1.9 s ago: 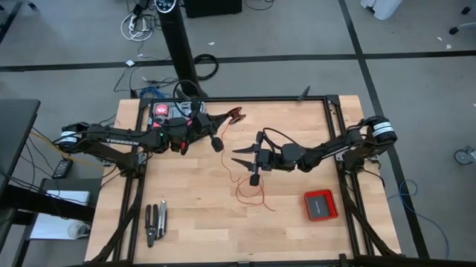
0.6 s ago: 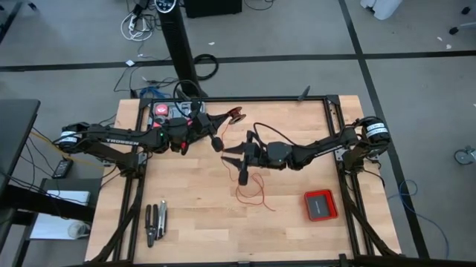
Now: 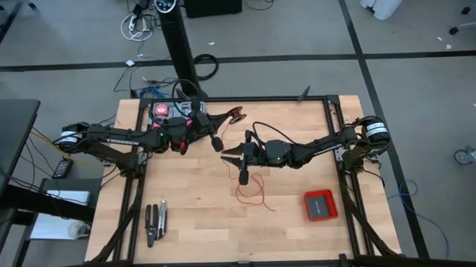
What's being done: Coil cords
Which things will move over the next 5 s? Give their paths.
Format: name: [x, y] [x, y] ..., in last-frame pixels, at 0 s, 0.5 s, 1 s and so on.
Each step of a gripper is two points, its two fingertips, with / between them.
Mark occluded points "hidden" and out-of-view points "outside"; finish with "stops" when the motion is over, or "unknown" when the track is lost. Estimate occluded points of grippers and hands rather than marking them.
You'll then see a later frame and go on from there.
red wire spool: [237, 115] [237, 116] [240, 124] [235, 126] [229, 121] [228, 113] [229, 109] [231, 121] [228, 122] [222, 114] [224, 112]
red wire: [247, 182] [248, 182] [248, 177] [254, 172] [256, 169] [252, 174] [248, 177] [255, 167] [257, 166] [255, 171] [253, 174]
robot's left gripper: [229, 115]/[229, 115] [229, 116]/[229, 116] [232, 123]/[232, 123] [227, 123]/[227, 123] [222, 121]/[222, 121] [221, 113]/[221, 113] [222, 109]/[222, 109] [230, 124]/[230, 124] [219, 118]/[219, 118] [213, 112]/[213, 112] [216, 107]/[216, 107]
robot's right gripper: [221, 157]/[222, 153] [224, 159]/[224, 159] [240, 142]/[240, 142] [270, 123]/[270, 123] [282, 121]/[282, 121] [260, 167]/[260, 167] [249, 167]/[249, 167] [274, 125]/[274, 125] [286, 117]/[286, 117] [277, 152]/[277, 152] [272, 174]/[272, 174]

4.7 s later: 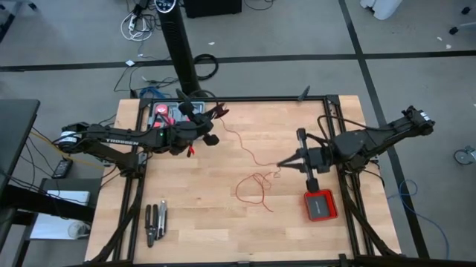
red wire spool: [219, 111] [227, 112] [234, 117] [239, 124] [239, 127] [240, 129] [239, 126] [237, 121] [235, 115] [236, 121] [234, 127]
robot's left gripper: [213, 111]/[213, 111] [219, 109]/[219, 109] [230, 119]/[230, 119] [232, 123]/[232, 123] [233, 125]/[233, 125] [233, 127]/[233, 127] [231, 130]/[231, 130] [221, 112]/[221, 112] [228, 116]/[228, 116] [233, 126]/[233, 126] [230, 131]/[230, 131]
robot's right gripper: [277, 166]/[277, 165] [267, 174]/[267, 174] [264, 146]/[265, 142] [258, 140]/[259, 135] [245, 144]/[246, 139] [249, 140]/[249, 140] [252, 134]/[252, 134] [245, 160]/[245, 160] [250, 152]/[250, 152] [268, 134]/[268, 133] [289, 120]/[292, 116]

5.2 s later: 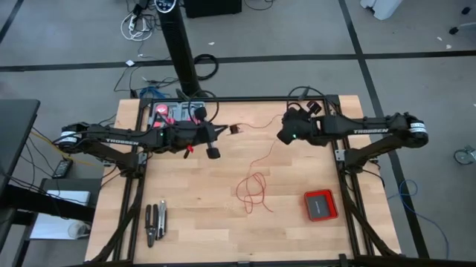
red wire spool: [234, 129] [227, 116] [224, 105] [234, 128] [240, 150] [238, 156] [239, 156] [242, 154] [242, 152] [242, 151] [238, 140]
red wire: [257, 171] [255, 173] [251, 175] [251, 179] [252, 183] stops
robot's left gripper: [227, 126]/[227, 126] [221, 115]/[221, 115] [216, 105]/[216, 105] [233, 125]/[233, 125] [233, 156]/[233, 156] [233, 153]/[233, 153] [234, 144]/[234, 144] [236, 147]/[236, 147] [237, 146]/[237, 146] [236, 145]/[236, 145] [234, 138]/[234, 138]
robot's right gripper: [288, 116]/[291, 112] [269, 129]/[272, 123] [249, 162]/[249, 156] [255, 142]/[256, 137] [260, 135]/[262, 130] [255, 159]/[254, 154] [250, 151]/[250, 148] [249, 148]/[249, 145] [242, 152]/[242, 148] [237, 153]/[238, 151] [243, 145]/[243, 144]

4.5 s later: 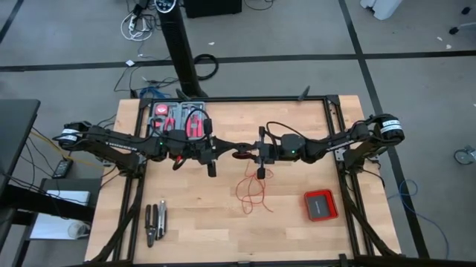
red wire spool: [242, 151] [238, 140] [234, 128] [232, 119] [233, 126] [232, 130] [232, 132] [235, 138] [240, 144] [236, 118] [240, 125]
robot's left gripper: [236, 145]/[236, 145] [234, 138]/[234, 138] [217, 114]/[217, 114] [225, 120]/[225, 120] [226, 123]/[226, 123] [224, 125]/[224, 125] [225, 126]/[225, 126] [230, 139]/[230, 139] [235, 139]/[235, 139] [230, 115]/[230, 115] [232, 119]/[232, 119]
robot's right gripper: [237, 153]/[238, 151] [243, 145]/[243, 144] [245, 155]/[245, 155] [246, 141]/[246, 139] [252, 141]/[253, 135] [251, 135]/[252, 129] [249, 137]/[250, 131] [249, 141]/[249, 136] [250, 150]/[249, 145] [247, 129]/[249, 124] [254, 124]/[257, 120]

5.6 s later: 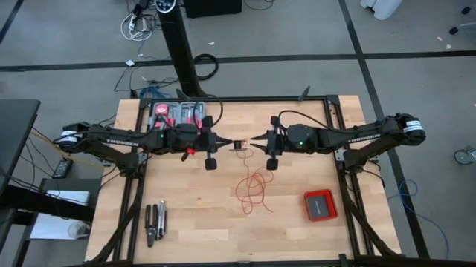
red wire spool: [238, 145] [239, 148] [240, 151] [240, 151] [240, 149] [240, 147] [242, 141] [243, 136] [241, 139] stops
robot's left gripper: [232, 142]/[232, 142] [234, 142]/[234, 142] [235, 145]/[235, 145] [235, 144]/[235, 144] [235, 144]/[235, 144] [234, 133]/[235, 138] [228, 138]/[228, 144] [231, 141]/[232, 147] [231, 139]/[232, 145] [234, 142]/[234, 146] [236, 145]/[236, 145]
robot's right gripper: [251, 144]/[251, 140] [246, 148]/[246, 141] [242, 149]/[242, 143] [242, 152]/[242, 145] [242, 148]/[242, 145] [243, 142]/[243, 142] [244, 136]/[244, 136] [246, 133]/[246, 133] [244, 137]/[244, 137] stops

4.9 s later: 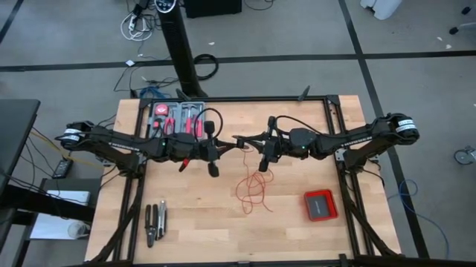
robot's left gripper: [236, 145]/[236, 145] [235, 143]/[235, 143] [234, 144]/[234, 144] [234, 141]/[234, 141] [234, 140]/[234, 140] [238, 141]/[238, 141] [238, 140]/[238, 140] [232, 132]/[233, 139] [228, 130]/[229, 137] [230, 131]/[231, 139] [233, 134]/[234, 141]
robot's right gripper: [243, 139]/[243, 139] [243, 142]/[244, 135] [252, 131]/[255, 125] [253, 148]/[254, 141] [247, 144]/[247, 137] [243, 142]/[244, 136] [244, 139]/[244, 139] [245, 139]/[245, 139] [244, 146]/[244, 146] stops

